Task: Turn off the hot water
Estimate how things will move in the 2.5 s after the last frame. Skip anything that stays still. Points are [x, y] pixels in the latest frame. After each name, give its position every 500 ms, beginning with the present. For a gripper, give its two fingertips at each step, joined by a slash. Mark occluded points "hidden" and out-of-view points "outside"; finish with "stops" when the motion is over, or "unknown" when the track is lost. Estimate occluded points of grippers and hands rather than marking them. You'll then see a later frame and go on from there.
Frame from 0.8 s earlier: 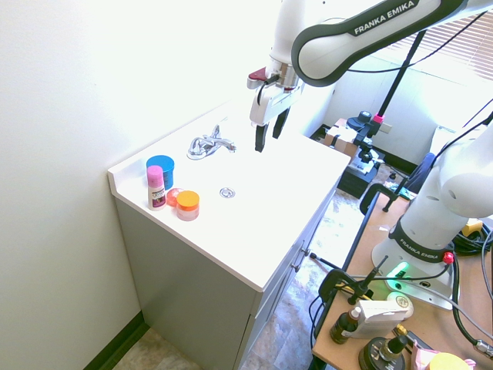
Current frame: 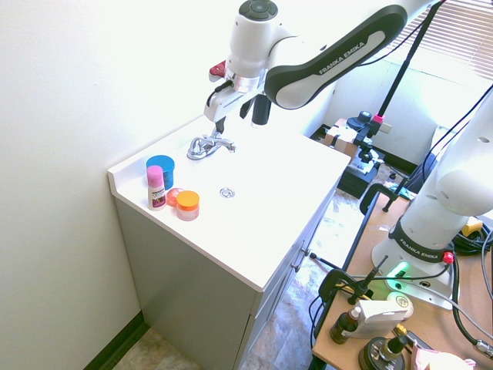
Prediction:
white robot gripper with black fingers: [220, 132]/[242, 118] [211, 140]/[232, 122] [210, 146]/[231, 129] [207, 147]/[228, 130] [204, 148]/[224, 130] [202, 148]/[222, 131]

